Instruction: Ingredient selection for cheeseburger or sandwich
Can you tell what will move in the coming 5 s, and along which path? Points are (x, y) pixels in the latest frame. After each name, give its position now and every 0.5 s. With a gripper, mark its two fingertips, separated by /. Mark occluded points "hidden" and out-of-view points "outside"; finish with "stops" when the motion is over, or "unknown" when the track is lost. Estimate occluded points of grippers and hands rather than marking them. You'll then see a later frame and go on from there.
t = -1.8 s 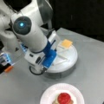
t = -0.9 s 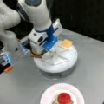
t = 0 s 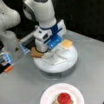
gripper: (50, 51)/(59, 43) (48, 54)/(57, 46) (48, 53)/(57, 46) (48, 56)/(57, 49) (49, 56)/(57, 48) (49, 56)/(58, 49) (50, 57)/(58, 49) (50, 56)/(58, 49) (49, 57)/(58, 49) (49, 57)/(58, 50) (49, 58)/(58, 50)

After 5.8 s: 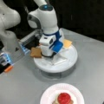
brown bread slice: (37, 52) (37, 53) (37, 54) (37, 56) (38, 59) (39, 60) (39, 61) (40, 62) (40, 62) stops
yellow cheese slice: (67, 44) (66, 43) (65, 43) (62, 42) (59, 42) hidden hidden hidden (52, 42) stops
round dark brown patty: hidden hidden hidden (44, 45) (41, 47) (40, 48) (39, 49) (39, 50) (38, 50) stops
gripper: (53, 57)/(59, 50) (53, 58)/(58, 50) (53, 58)/(58, 50) (54, 58)/(57, 50) (56, 58)/(56, 50) (58, 58)/(56, 50) (59, 58)/(55, 51) (60, 57)/(55, 51) (61, 57)/(55, 51) (61, 57)/(55, 51) (62, 56)/(55, 51)

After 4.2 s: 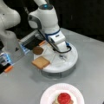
gripper: (61, 57)/(55, 51) (62, 56)/(55, 51) (62, 56)/(55, 51) (63, 56)/(55, 51) (64, 55)/(55, 51) (64, 55)/(55, 51) (64, 55)/(55, 51) (64, 55)/(55, 51) (64, 55)/(55, 51) (64, 54)/(55, 50) (64, 52)/(55, 49)

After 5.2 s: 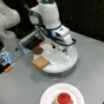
gripper: (64, 52)/(55, 48) (65, 50)/(55, 46) (63, 49)/(57, 43) (63, 49)/(59, 42) (63, 48)/(61, 40) (61, 46)/(63, 38) (56, 38)/(65, 31) (54, 40)/(63, 33) (52, 43)/(61, 35) (51, 43)/(61, 35) (44, 48)/(53, 39)

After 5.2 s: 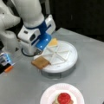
gripper: (39, 52)/(48, 41) (30, 57)/(39, 45) (28, 59)/(36, 47) (27, 63)/(34, 51) (30, 66)/(35, 54) (31, 68)/(35, 57) (31, 70)/(33, 59) (32, 71)/(34, 60) (33, 69)/(35, 58) (34, 68)/(36, 58) (36, 68)/(37, 57)

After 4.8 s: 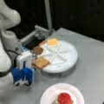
brown bread slice: (41, 63) (41, 63) (41, 63) (41, 63) (40, 62) (40, 61) (39, 61) (40, 61) (43, 60) (48, 60) (53, 64)
gripper: (35, 68)/(37, 58) (36, 68)/(38, 57) (37, 67)/(38, 57) (38, 67)/(39, 58) (38, 64)/(39, 61) (38, 64)/(38, 62) (36, 65)/(36, 63) (37, 65)/(37, 63) (40, 64)/(41, 62) (45, 64)/(46, 61) (50, 67)/(50, 64)

